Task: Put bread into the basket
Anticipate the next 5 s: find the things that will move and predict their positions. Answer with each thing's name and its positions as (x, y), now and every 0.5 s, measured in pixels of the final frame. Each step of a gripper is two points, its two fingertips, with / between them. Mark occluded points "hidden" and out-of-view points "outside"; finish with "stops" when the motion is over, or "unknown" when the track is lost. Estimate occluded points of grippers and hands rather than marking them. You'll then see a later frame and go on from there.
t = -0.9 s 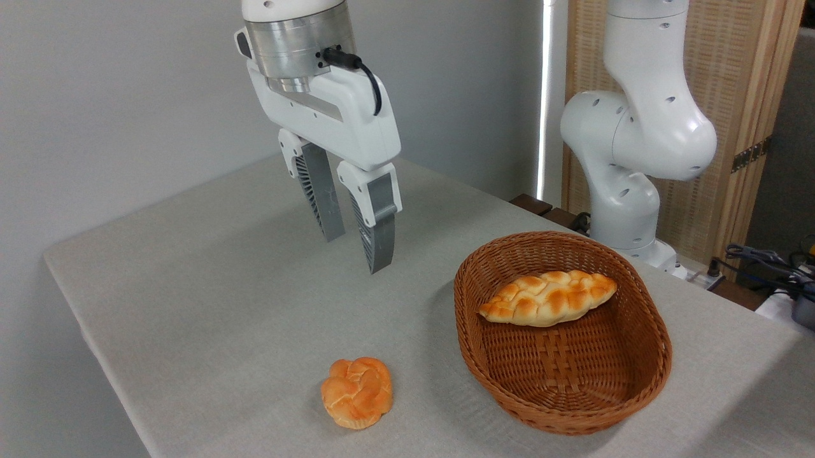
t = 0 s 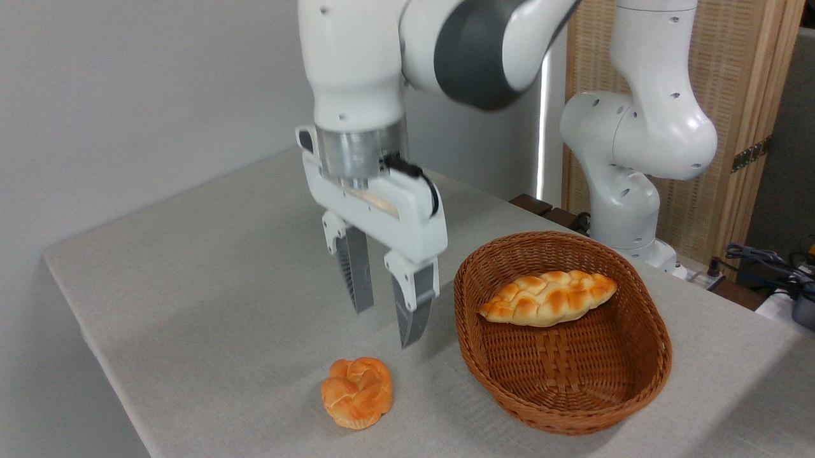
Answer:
round knotted bread roll: (357, 392) (355, 391) (352, 388) (354, 394) (397, 359) (473, 326) (532, 339) (544, 348) (549, 352) stops
white gripper with gray fingers: (364, 309)/(409, 345) (353, 355)/(395, 393) (346, 374)/(387, 415) (354, 383)/(379, 405) (399, 347)/(416, 360) (478, 316)/(492, 327) (540, 333)/(551, 344) (513, 321)/(531, 336) (425, 270)/(458, 295) (336, 220)/(385, 253) (313, 236)/(362, 269)

